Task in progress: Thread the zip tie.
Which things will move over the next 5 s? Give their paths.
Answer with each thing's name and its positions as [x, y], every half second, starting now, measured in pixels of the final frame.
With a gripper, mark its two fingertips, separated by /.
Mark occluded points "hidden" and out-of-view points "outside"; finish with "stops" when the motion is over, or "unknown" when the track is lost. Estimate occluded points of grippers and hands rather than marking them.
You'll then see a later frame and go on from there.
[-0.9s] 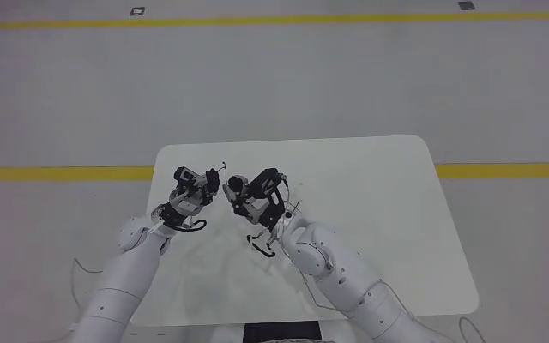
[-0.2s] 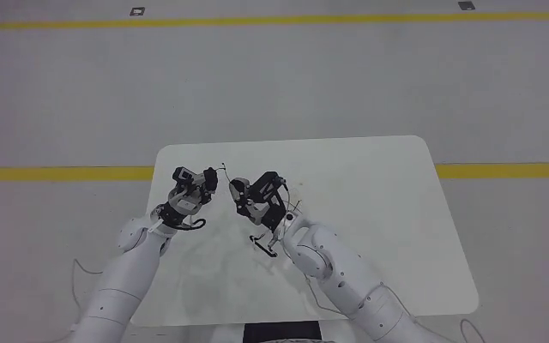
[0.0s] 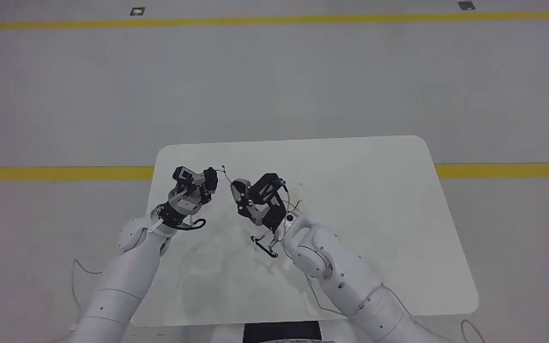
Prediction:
black zip tie: [230, 181] [230, 183] [228, 182] [223, 176] [220, 171] [221, 173] [222, 177] [219, 178] [227, 176] stops
robot's right gripper: [230, 185]/[231, 185] [232, 187]/[233, 186] [232, 190]/[232, 189] [232, 191]/[233, 191] [234, 190]/[234, 190] [236, 188]/[251, 178] [235, 198]/[269, 175] [240, 194]/[271, 174] [248, 190]/[285, 172] stops

